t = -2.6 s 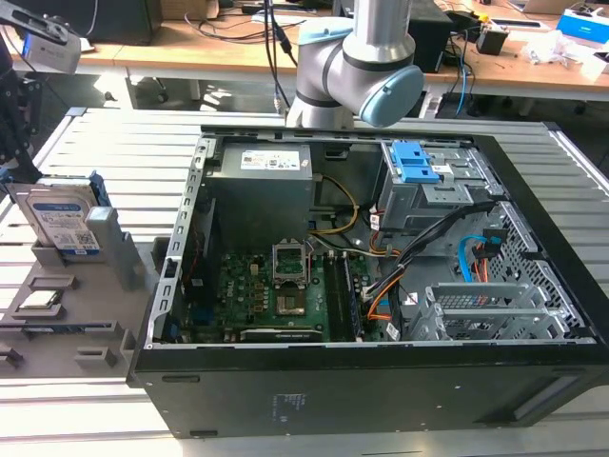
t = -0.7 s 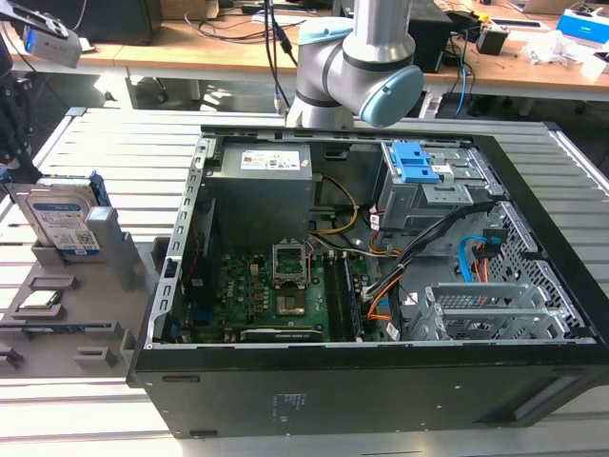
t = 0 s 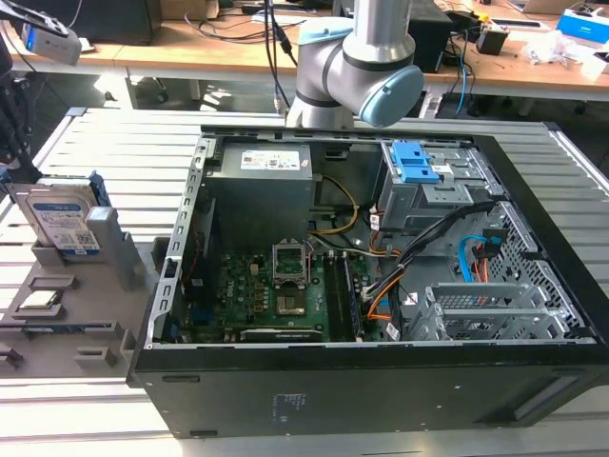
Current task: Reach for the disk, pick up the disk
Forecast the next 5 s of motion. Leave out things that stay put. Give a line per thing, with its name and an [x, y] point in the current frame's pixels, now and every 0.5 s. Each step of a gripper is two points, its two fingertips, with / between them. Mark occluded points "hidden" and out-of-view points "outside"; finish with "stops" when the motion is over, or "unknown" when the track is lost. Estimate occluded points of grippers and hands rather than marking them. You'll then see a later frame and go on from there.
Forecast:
gripper: [24, 168]/[23, 168] [24, 168]/[23, 168] [23, 168]/[23, 168] [23, 168]/[23, 168] [24, 168]/[23, 168] [24, 168]/[24, 168] [24, 168]/[24, 168] [24, 168]/[24, 168] [29, 163]/[19, 174] [34, 155]/[12, 179] [39, 147]/[14, 174]

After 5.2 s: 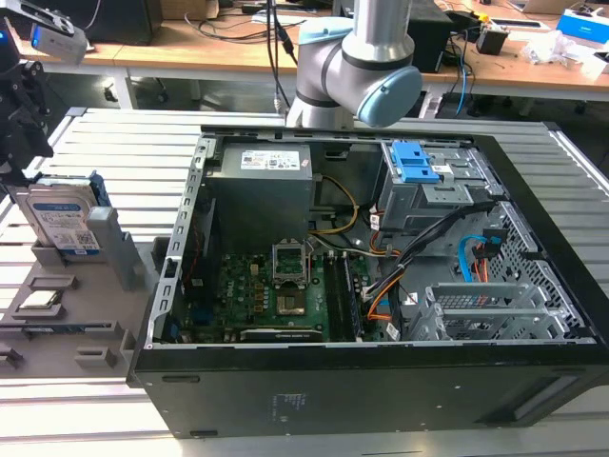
gripper: [42, 144]/[18, 170] [39, 148]/[16, 173] [41, 155]/[20, 181] [45, 163]/[24, 189] [48, 169]/[28, 195] [50, 177]/[31, 203] [51, 178]/[32, 204] [50, 181]/[34, 203] [48, 186]/[38, 200] stops

